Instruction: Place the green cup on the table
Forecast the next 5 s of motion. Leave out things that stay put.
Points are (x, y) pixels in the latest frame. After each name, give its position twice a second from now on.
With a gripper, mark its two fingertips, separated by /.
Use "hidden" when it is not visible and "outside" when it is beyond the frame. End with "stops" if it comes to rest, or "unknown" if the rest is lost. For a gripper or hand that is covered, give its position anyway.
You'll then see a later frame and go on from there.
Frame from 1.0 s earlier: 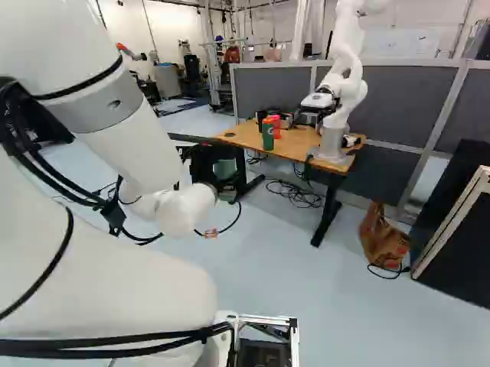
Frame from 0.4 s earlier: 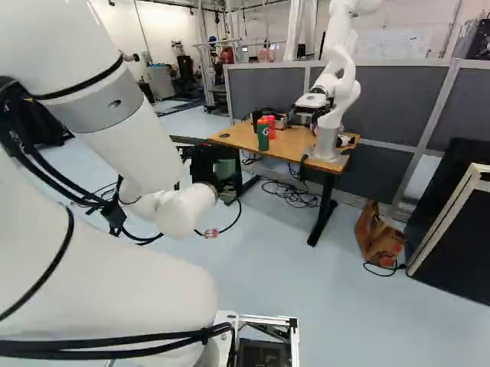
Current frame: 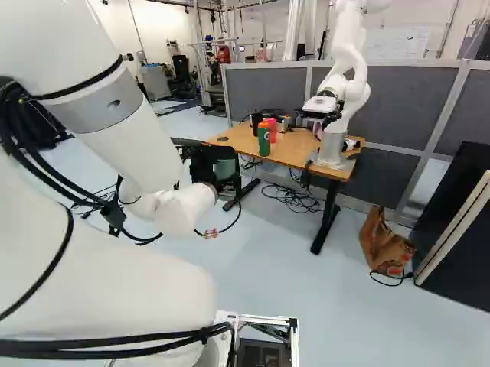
green cup: (226, 180) (226, 180) (226, 180) (227, 176) (227, 172) (233, 162) (241, 151) (251, 148) (254, 151) (257, 155) (258, 158)
left gripper: (239, 178)/(217, 172) (239, 178)/(217, 172) (239, 178)/(217, 172) (239, 175)/(217, 169) (240, 171)/(218, 165) (246, 161)/(225, 156) (253, 152)/(233, 147) (263, 149)/(243, 144) (266, 154)/(246, 149) (267, 158)/(248, 153) (268, 162)/(249, 156)
right gripper: (296, 127)/(322, 133) (316, 138)/(351, 146) (348, 159)/(396, 170) (392, 189)/(443, 202) (437, 219)/(488, 234) stops

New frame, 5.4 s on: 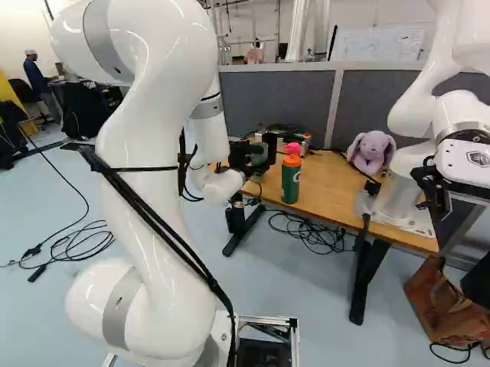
left gripper: (269, 165)/(250, 159) (269, 171)/(250, 164) (274, 172)/(244, 162) (268, 174)/(238, 164) (263, 176)/(232, 165) (257, 178)/(226, 167) (254, 181)/(221, 170) (250, 183)/(216, 172) (248, 183)/(214, 173) stops

